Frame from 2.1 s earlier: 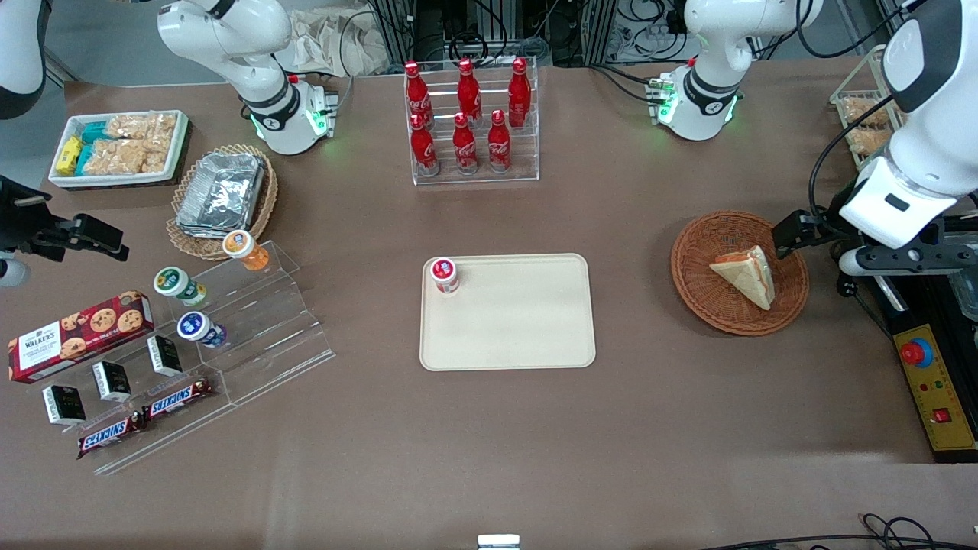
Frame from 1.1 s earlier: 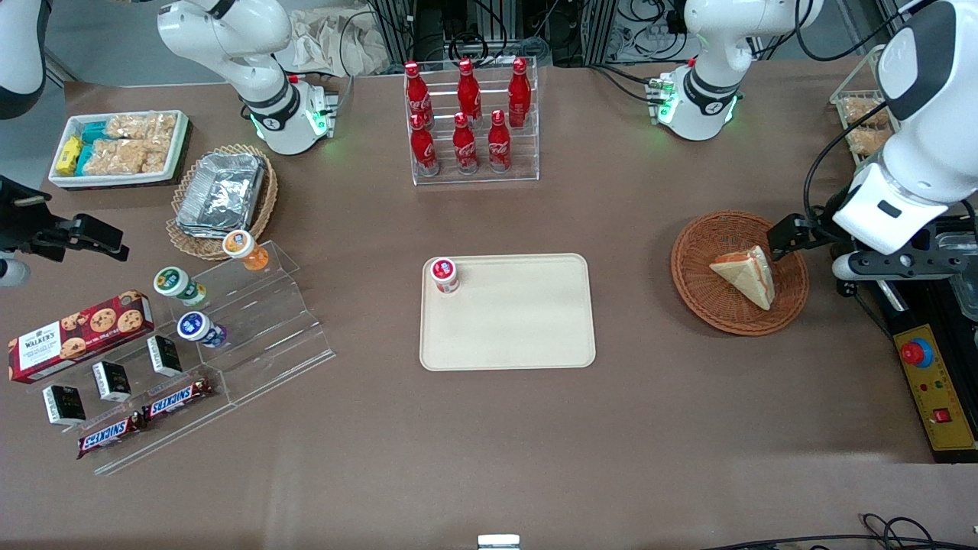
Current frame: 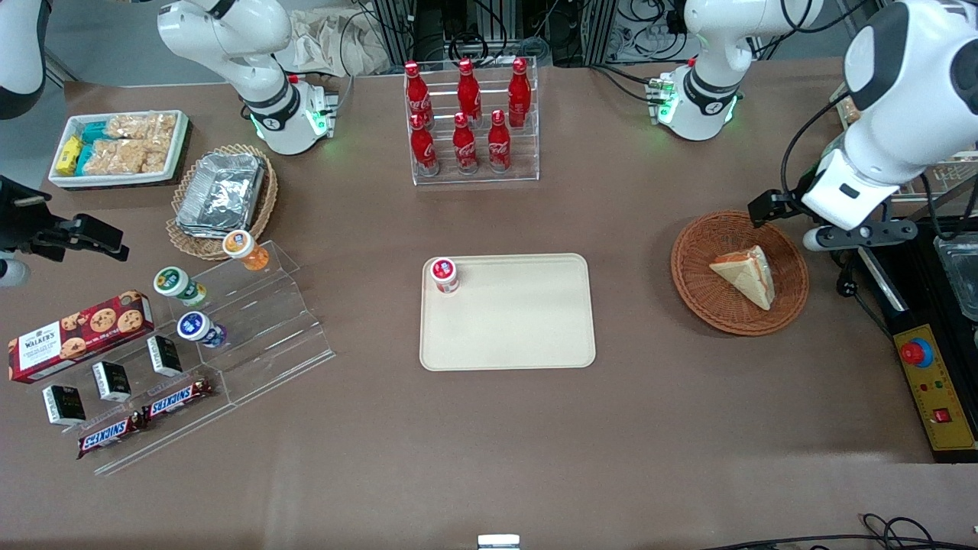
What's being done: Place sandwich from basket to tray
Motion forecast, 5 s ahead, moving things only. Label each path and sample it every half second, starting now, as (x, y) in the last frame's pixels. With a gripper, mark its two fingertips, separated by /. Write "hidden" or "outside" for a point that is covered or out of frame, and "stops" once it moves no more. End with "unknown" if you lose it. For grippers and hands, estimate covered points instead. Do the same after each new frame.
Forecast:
triangular sandwich: (747, 275) (747, 275) (747, 275) (747, 275) (746, 277) (745, 280) (751, 281) (777, 274) (721, 278) (631, 284) (588, 297)
gripper: (756, 224)/(809, 219) (772, 232)/(815, 213) (782, 248)/(812, 224) (763, 272)/(782, 243) (743, 283)/(760, 253) (735, 289)/(744, 268) (741, 289)/(747, 275) (770, 282)/(779, 265) (704, 281)/(719, 268) (619, 282)/(638, 274) (578, 296)/(596, 292)

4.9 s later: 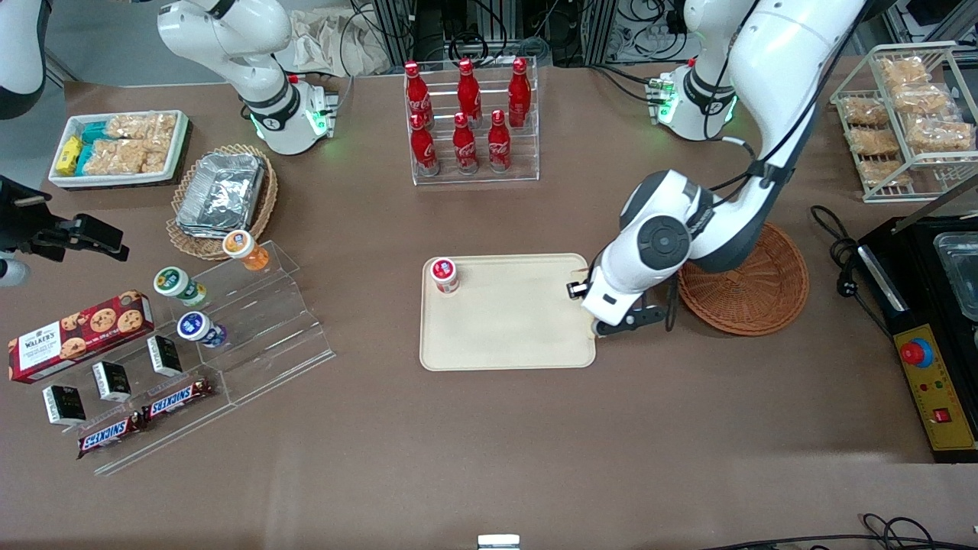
triangular sandwich: (590, 295) (576, 311) hidden hidden hidden hidden (575, 313) stops
gripper: (581, 295)/(600, 290) (567, 301)/(585, 299) (563, 304)/(584, 302) (556, 310)/(596, 305) (579, 311)/(626, 302) (666, 326)/(717, 313) (788, 317)/(845, 312) (827, 298)/(887, 297) stops

